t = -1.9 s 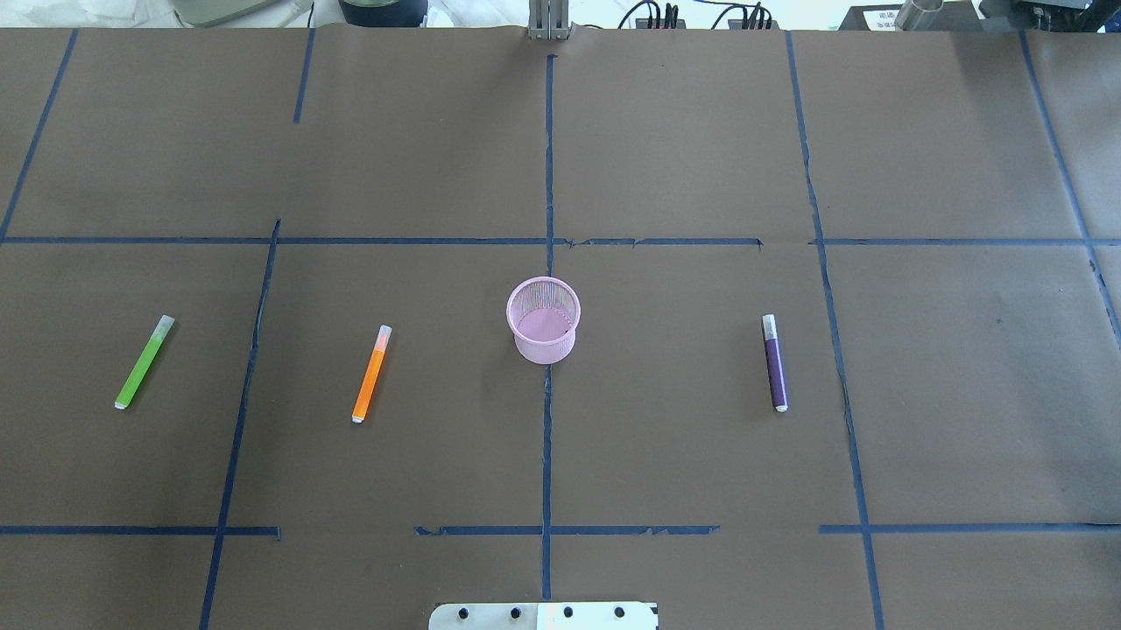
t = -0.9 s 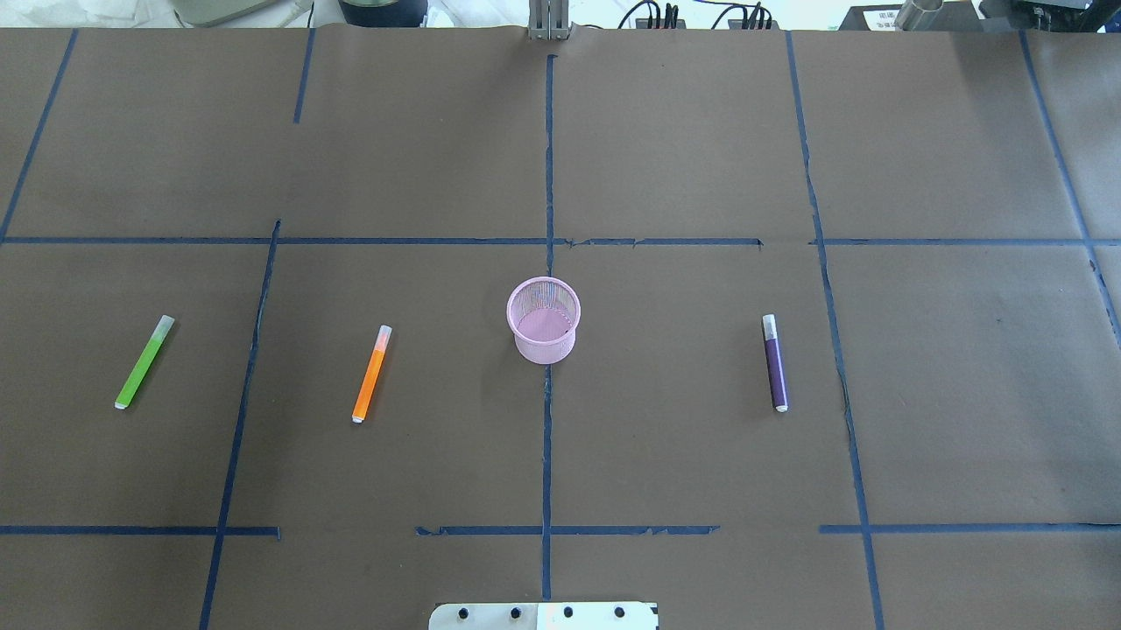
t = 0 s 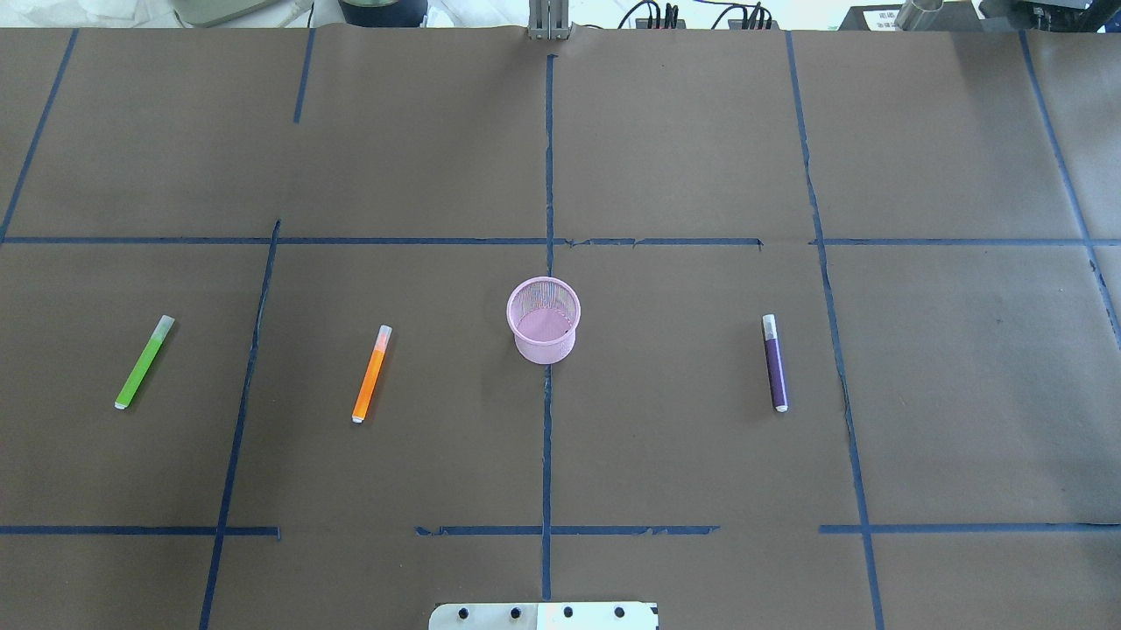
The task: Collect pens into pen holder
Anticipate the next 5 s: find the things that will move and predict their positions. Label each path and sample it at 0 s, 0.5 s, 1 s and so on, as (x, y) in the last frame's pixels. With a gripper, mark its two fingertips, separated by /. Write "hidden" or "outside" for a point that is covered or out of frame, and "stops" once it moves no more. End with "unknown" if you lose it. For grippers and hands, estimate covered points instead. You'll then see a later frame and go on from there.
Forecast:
green pen: (144, 362) (144, 362) (144, 362) (144, 362) (144, 362) (144, 362) (176, 341) (238, 301) (300, 262) (382, 236) (484, 248)
robot's left gripper: outside outside outside/(43, 354) (96, 365)/(157, 378) (124, 362)/(179, 375) (134, 362)/(178, 377) (137, 356)/(164, 366) (154, 345)/(164, 349) (239, 284)/(249, 288) (392, 221)/(403, 225) (511, 259)/(523, 264)

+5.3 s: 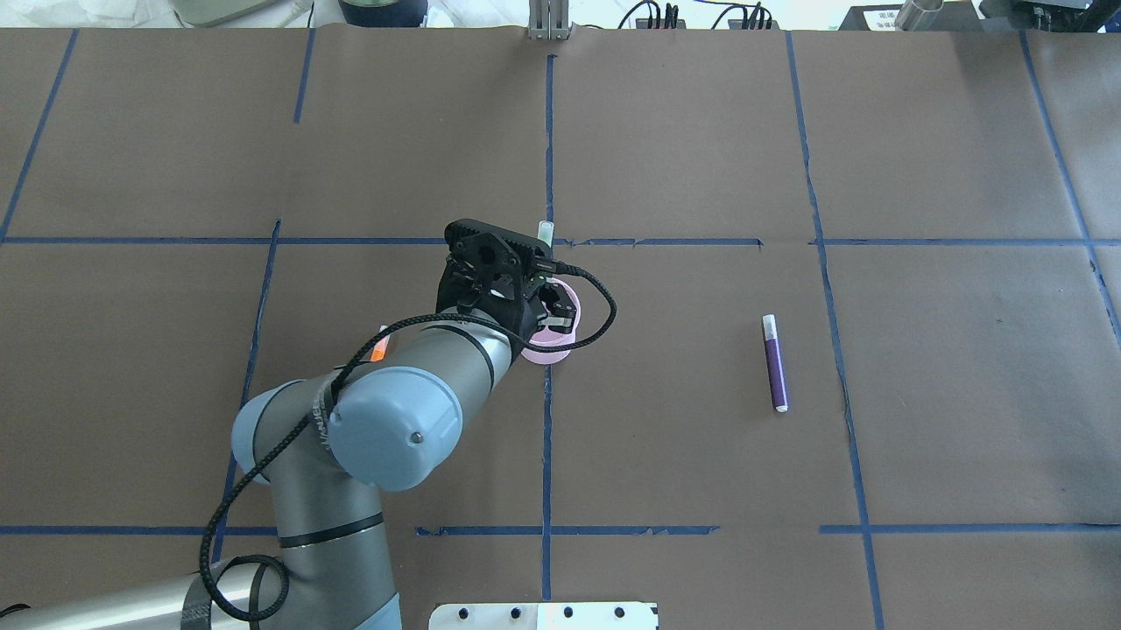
green pen: (545, 273) hidden hidden (552, 313) stops
robot's left gripper: (533, 269)/(545, 273) (545, 280)/(563, 284) (513, 270)/(576, 286) (432, 254)/(500, 275) (310, 250)/(378, 273) (233, 260)/(300, 288) (229, 260)/(296, 288) stops
robot's right gripper: outside outside outside outside outside outside outside outside outside outside (1000, 277)/(1010, 276)

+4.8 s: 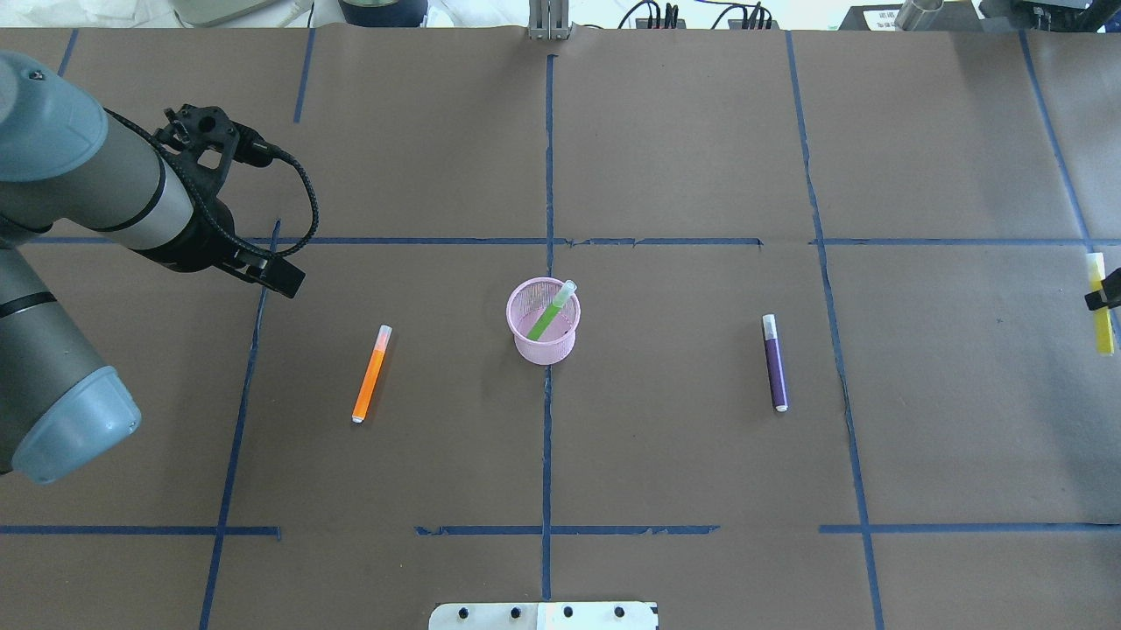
yellow pen: (1100, 304) (900, 257) (704, 245) (600, 260) (572, 269) (549, 305) stops
robot's left gripper: (224, 261)/(291, 289) (214, 265)/(280, 294) (172, 256)/(236, 291) (103, 249)/(173, 280) (97, 249)/(167, 278) (98, 247)/(168, 277) (103, 252)/(173, 280) (209, 288)/(275, 308) (304, 336)/(364, 356) (327, 341)/(380, 359) (345, 350)/(385, 364)
robot's right gripper: (1057, 293)/(1067, 292) (894, 254)/(904, 253) (690, 242)/(701, 243) (584, 258)/(596, 260) (565, 264)/(577, 266) (548, 265)/(595, 273) (557, 269)/(624, 279) (653, 249)/(716, 262) (772, 246)/(835, 255) (820, 246)/(882, 256) (823, 248)/(885, 258)

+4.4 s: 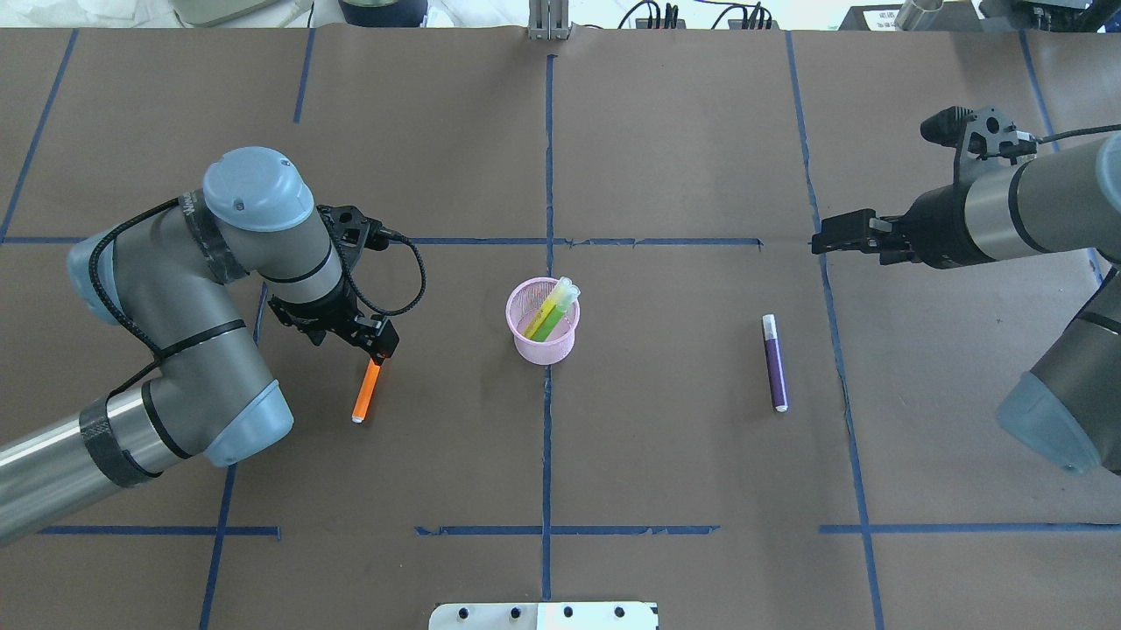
orange pen: (371, 373) (371, 373) (371, 373) (378, 369) (405, 353) (464, 300) (517, 273) (540, 276) (535, 295) (527, 313) (527, 313)
robot's left gripper: (326, 341)/(380, 359) (343, 348)/(385, 362) (356, 364)/(389, 376) (366, 372)/(378, 377) (396, 355)/(407, 358) (458, 284)/(470, 286) (519, 272)/(532, 273) (530, 275)/(543, 275) (478, 272)/(537, 283) (387, 255)/(452, 276) (253, 243)/(316, 271)
robot's right gripper: (818, 246)/(881, 256) (823, 248)/(885, 258) (822, 248)/(884, 258) (823, 248)/(885, 258) (823, 247)/(885, 257) (823, 247)/(886, 257) (824, 246)/(887, 256) (824, 245)/(887, 255) (834, 259)/(896, 269) (818, 320)/(883, 329) (773, 347)/(838, 352)

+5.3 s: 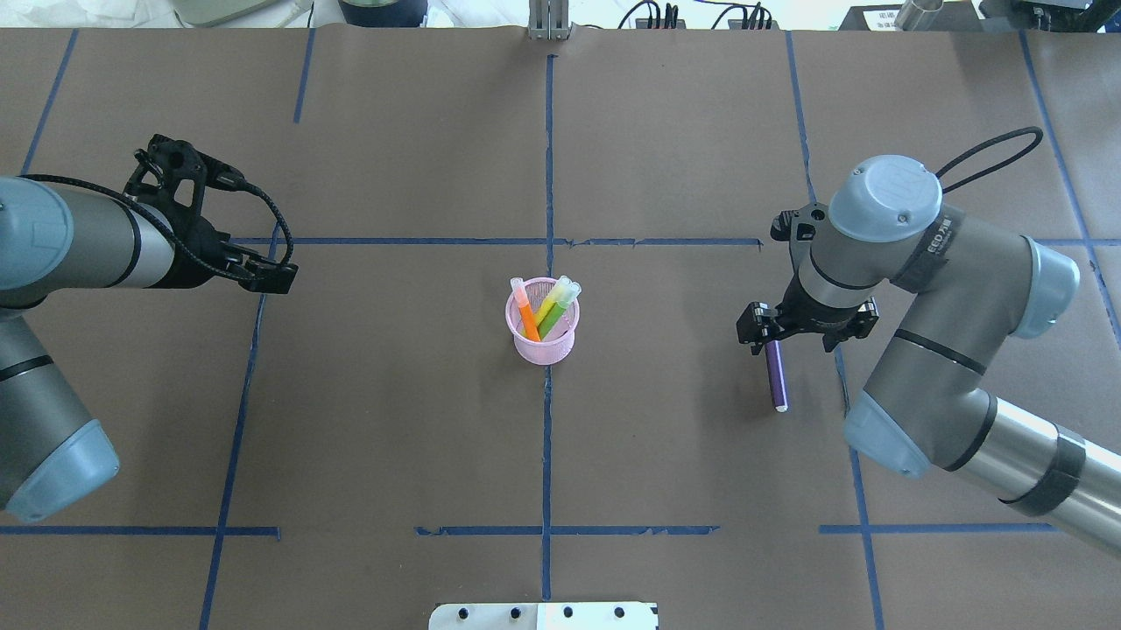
purple pen: (774, 362) (774, 362) (774, 362) (774, 362) (773, 365) (749, 340) (690, 311) (626, 281) (579, 273) (564, 282) hidden
robot's right gripper: (755, 348)/(821, 345) (743, 345)/(807, 340) (745, 349)/(808, 345) (749, 356)/(798, 352) (763, 360)/(775, 360) (733, 324)/(746, 324) (653, 263)/(665, 267) (597, 260)/(610, 264) (581, 265)/(594, 268) (561, 261)/(574, 264) (538, 263)/(587, 273)

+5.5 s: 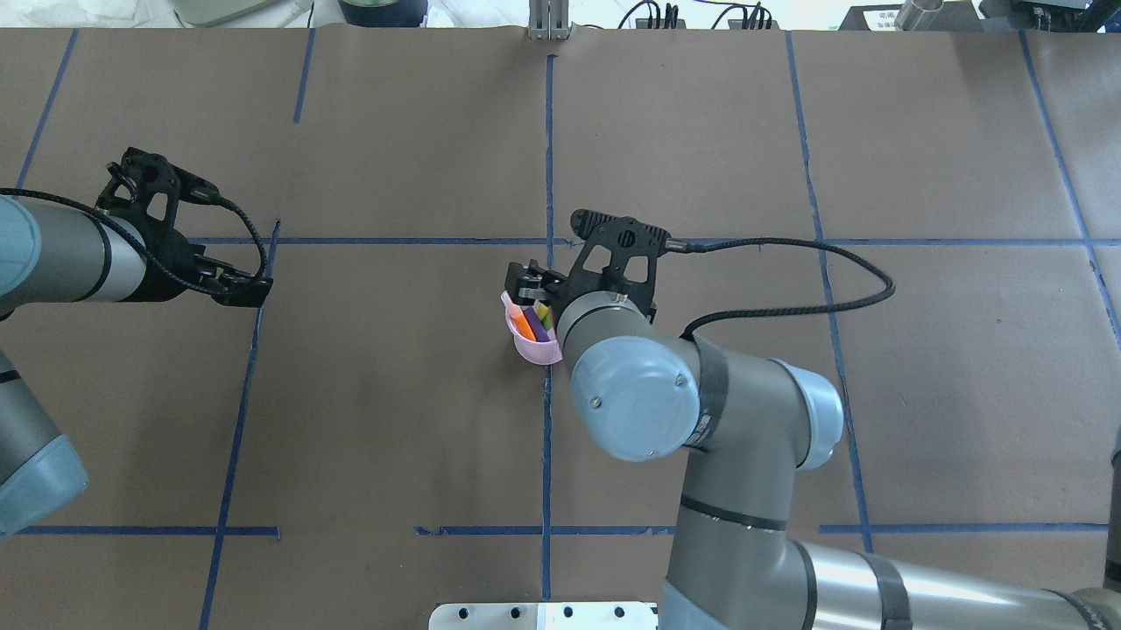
robot's left gripper: (206, 254)/(268, 284) (123, 253)/(183, 292) outside/(58, 273) outside outside outside outside outside outside stops
robot's right gripper: (539, 269)/(610, 284) (654, 259)/(724, 268) (804, 241)/(873, 243) (998, 237)/(1065, 234) (1117, 263)/outside outside outside outside outside outside outside

